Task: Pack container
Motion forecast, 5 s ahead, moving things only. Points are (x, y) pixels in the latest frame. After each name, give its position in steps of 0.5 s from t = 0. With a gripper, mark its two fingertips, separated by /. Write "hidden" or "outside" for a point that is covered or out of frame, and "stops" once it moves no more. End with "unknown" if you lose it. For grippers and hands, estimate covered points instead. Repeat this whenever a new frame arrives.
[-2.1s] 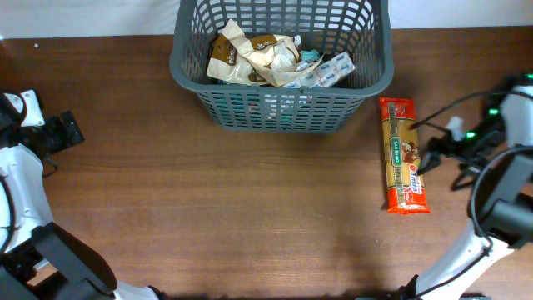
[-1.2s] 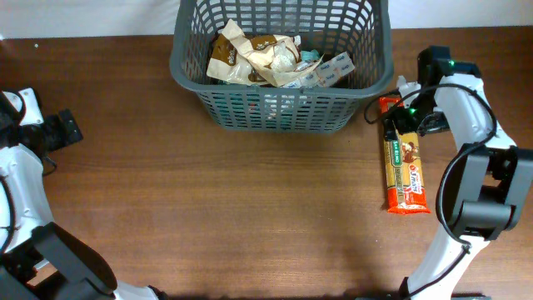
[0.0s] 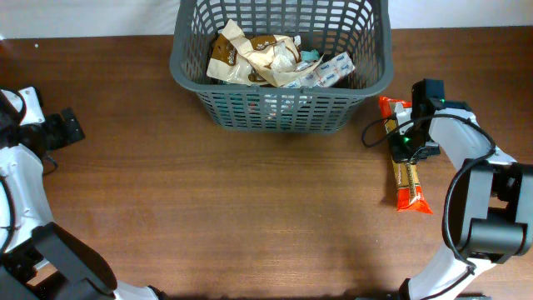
orange spaghetti packet: (405, 154) (415, 100) (372, 33) (290, 37) (301, 32) (315, 26) (329, 21) (266, 45) (262, 59) (266, 64) (266, 64)
robot's left gripper: (34, 138)/(77, 123) (35, 138)/(77, 123) (34, 137)/(76, 123) (34, 137)/(76, 122) (37, 136)/(79, 121) (38, 135)/(79, 121) (38, 135)/(80, 120) (39, 135)/(81, 120) (40, 134)/(81, 120) (41, 133)/(82, 118) (39, 125)/(81, 113)
robot's right gripper: (399, 160)/(402, 160) (412, 104)/(415, 104) outside (288, 27)/(289, 25) outside outside (324, 17)/(325, 20) (256, 36)/(257, 39) (249, 2)/(269, 42) (327, 26)/(375, 9) (430, 64)/(489, 46)

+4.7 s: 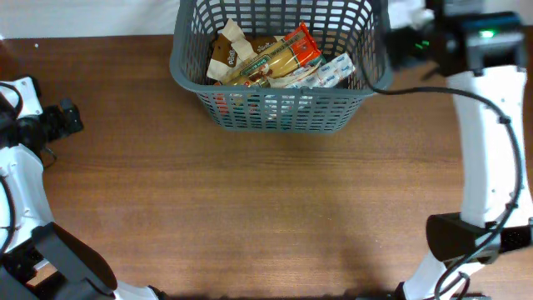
robot's left gripper: (34, 123)/(76, 110) (12, 107)/(62, 96) (37, 109)/(95, 107) (87, 172)/(148, 181) (98, 180)/(155, 185) (104, 160)/(157, 157) (110, 162)/(159, 156) (115, 163)/(162, 157) (109, 152)/(154, 142) (106, 139)/(152, 129) (132, 187)/(172, 180)
robot's right gripper: (398, 50)/(450, 30) (473, 80)/outside (489, 210)/outside (468, 282)/outside (469, 245)/outside (395, 187)/(445, 187) (381, 196)/(420, 203) (381, 198)/(419, 207) (382, 196)/(421, 204) (385, 193)/(424, 201) (385, 193)/(424, 201)

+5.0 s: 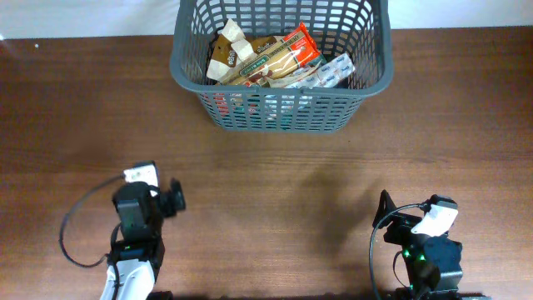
robot's left gripper: (132, 187)/(172, 180) (142, 236)/(181, 229) (136, 217)/(178, 211) (133, 202)/(178, 198) (131, 204)/(178, 200) (143, 221)/(186, 218) (143, 221)/(186, 218) (143, 221)/(186, 218) (143, 221)/(186, 218) (125, 209)/(170, 201) (102, 187)/(152, 175)

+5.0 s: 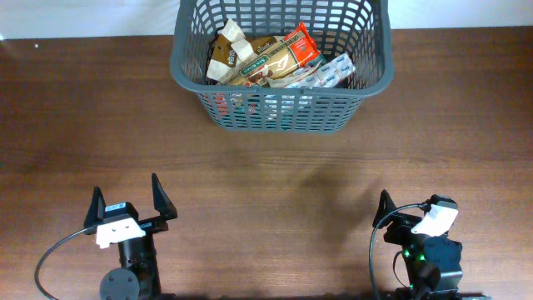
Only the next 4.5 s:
robot's left gripper: (102, 187)/(152, 175) (114, 189)/(160, 177) (118, 193)/(164, 182) stops
robot's right gripper: (385, 193)/(424, 201) (385, 193)/(424, 201) (385, 193)/(424, 201) (385, 193)/(424, 201) (388, 187)/(427, 195) (410, 165)/(451, 171) (396, 174)/(435, 183) stops

